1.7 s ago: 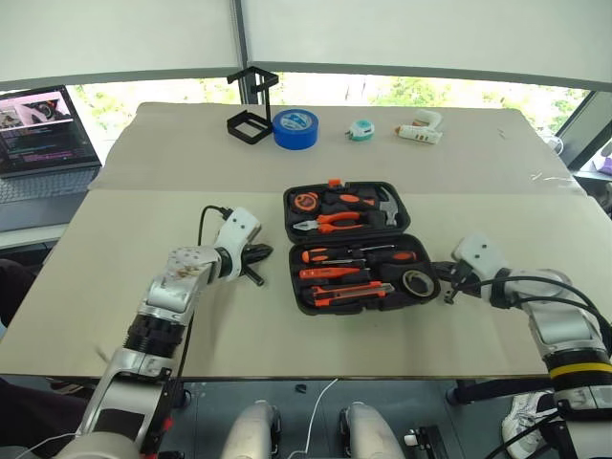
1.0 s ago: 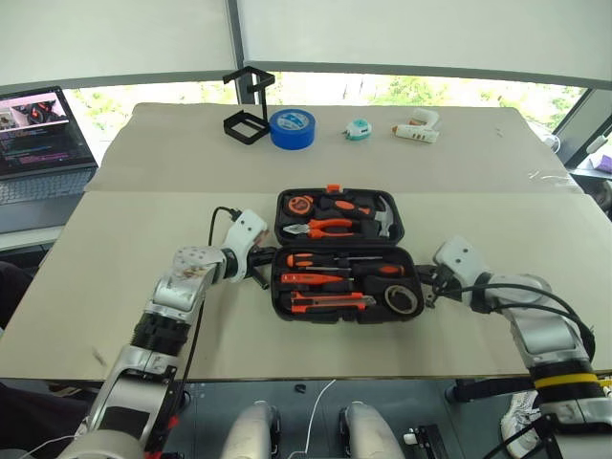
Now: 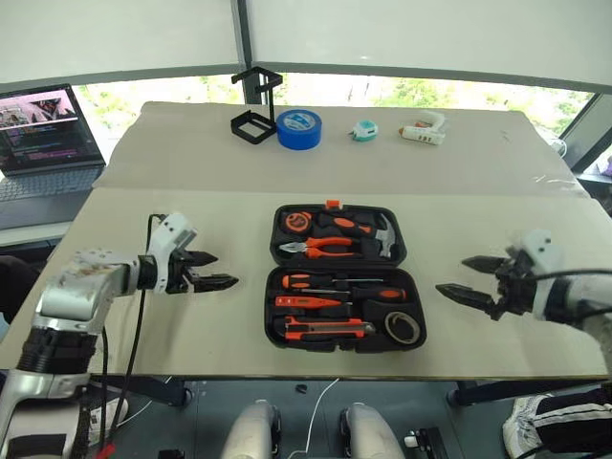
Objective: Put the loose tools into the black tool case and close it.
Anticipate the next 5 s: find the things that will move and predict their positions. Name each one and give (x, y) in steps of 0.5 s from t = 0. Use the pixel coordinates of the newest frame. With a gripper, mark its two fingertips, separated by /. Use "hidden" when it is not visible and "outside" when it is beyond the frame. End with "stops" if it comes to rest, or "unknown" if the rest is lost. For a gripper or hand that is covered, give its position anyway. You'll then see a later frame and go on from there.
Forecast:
black tool case: (342, 277) (344, 277) (344, 276) (343, 274) (338, 256) (335, 284) (339, 296) (336, 294) (330, 262) (332, 255) (332, 255)
left gripper: (239, 280)/(219, 258) (270, 242)/(263, 232) (282, 231)/(280, 226) (280, 238)/(278, 234) (270, 229)/(268, 224) (245, 257)/(232, 243) (230, 256)/(223, 243) (266, 251)/(265, 249) (259, 276)/(258, 273) (223, 280)/(222, 277) (309, 260)/(309, 257)
right gripper: (435, 287)/(461, 262) (408, 249)/(417, 238) (396, 238)/(398, 233) (396, 245)/(398, 240) (399, 234)/(401, 229) (438, 265)/(427, 278) (432, 334)/(439, 325) (373, 344)/(374, 341) (377, 281)/(379, 278) (400, 281)/(401, 279) (387, 294)/(388, 291)

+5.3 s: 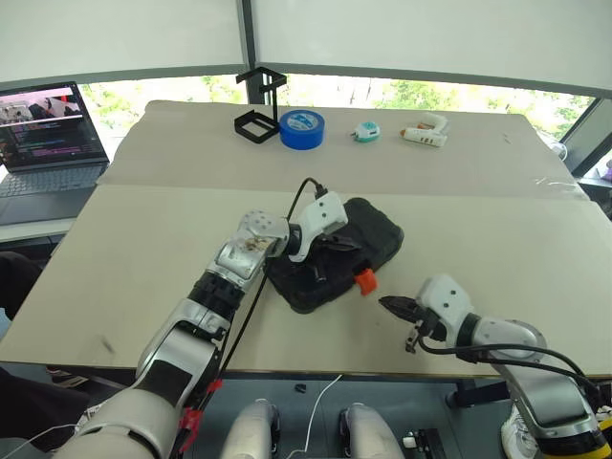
left gripper: (361, 248)/(361, 245) (358, 251)/(357, 248) (355, 252)/(354, 250) (354, 255)/(353, 252) (354, 256)/(353, 253) (353, 256)/(352, 254) (351, 257)/(350, 254) (350, 258)/(349, 255) stops
right gripper: (379, 301)/(380, 298) (368, 295)/(369, 292) (355, 285)/(357, 282) (366, 294)/(367, 291) (370, 285)/(371, 282) (370, 285)/(375, 278) (366, 296)/(380, 280) (361, 304)/(378, 287) (368, 301)/(370, 298) (356, 296)/(358, 294) (352, 292)/(353, 289)

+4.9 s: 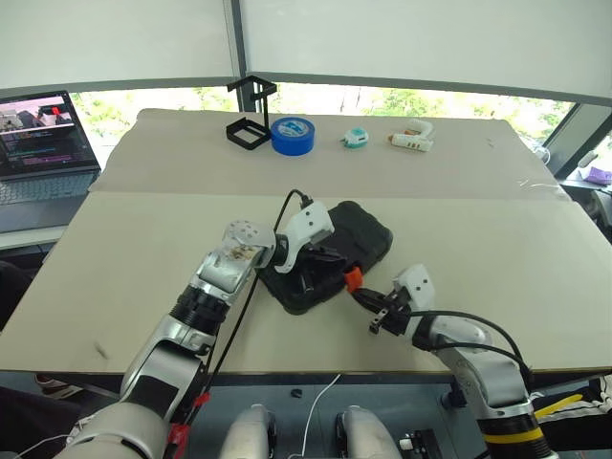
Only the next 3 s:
right gripper: (351, 293)/(353, 290) (354, 291)/(356, 288) (351, 289)/(353, 286) (353, 290)/(354, 287) (350, 286)/(352, 284) (343, 286)/(345, 284) (339, 287)/(341, 284)

